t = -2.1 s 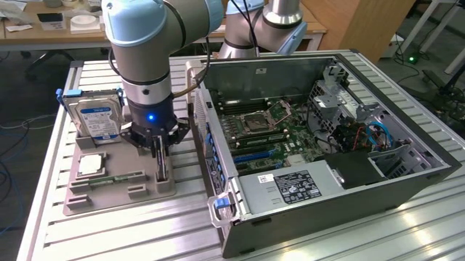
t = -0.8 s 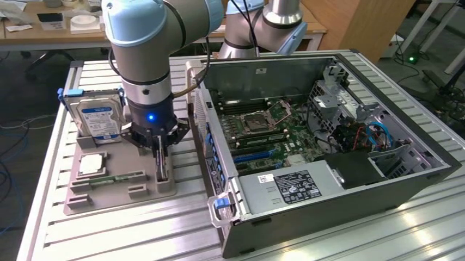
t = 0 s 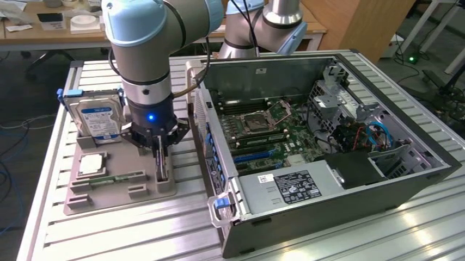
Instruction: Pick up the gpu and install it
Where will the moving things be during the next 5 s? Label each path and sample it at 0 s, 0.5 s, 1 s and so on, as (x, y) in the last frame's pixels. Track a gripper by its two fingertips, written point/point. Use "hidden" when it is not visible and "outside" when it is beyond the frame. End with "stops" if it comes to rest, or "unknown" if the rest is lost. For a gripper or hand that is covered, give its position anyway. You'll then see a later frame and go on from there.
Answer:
graphics card: (161, 157) (161, 157) (161, 155) (159, 150) (158, 144) (157, 139) (156, 137) (156, 136) (156, 134) (155, 132) (154, 123)
gripper: (165, 154)/(156, 155) (165, 154)/(156, 155) (165, 152)/(156, 152) (164, 147)/(155, 148) (163, 141)/(154, 141) (162, 134)/(152, 135) (161, 130)/(151, 131) (161, 130)/(151, 131) (161, 130)/(151, 131) (161, 129)/(151, 130) (160, 123)/(150, 124)

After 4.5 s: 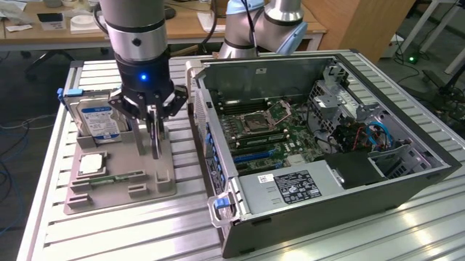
graphics card: (155, 132) (154, 123) (152, 114) (151, 105) (149, 96) (149, 93) (149, 90) (148, 86) (149, 85) (149, 84) (157, 83)
gripper: (161, 129)/(151, 130) (160, 123)/(150, 124) (159, 115)/(148, 116) (157, 106)/(147, 107) (156, 97)/(145, 97) (155, 91)/(144, 92) (155, 91)/(144, 92) (154, 89)/(143, 89) (154, 85)/(142, 86) (155, 85)/(143, 86) (162, 85)/(151, 85)

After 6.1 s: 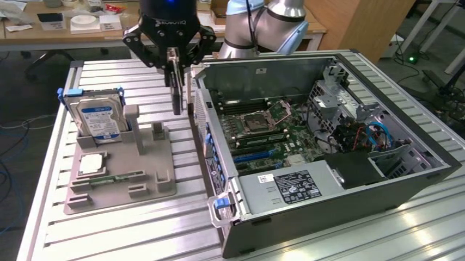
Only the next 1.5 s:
graphics card: (176, 81) (185, 80) (194, 79) (203, 78)
gripper: (179, 83)/(168, 84) (187, 83)/(177, 83) (195, 82)/(185, 83) (203, 81)/(193, 82)

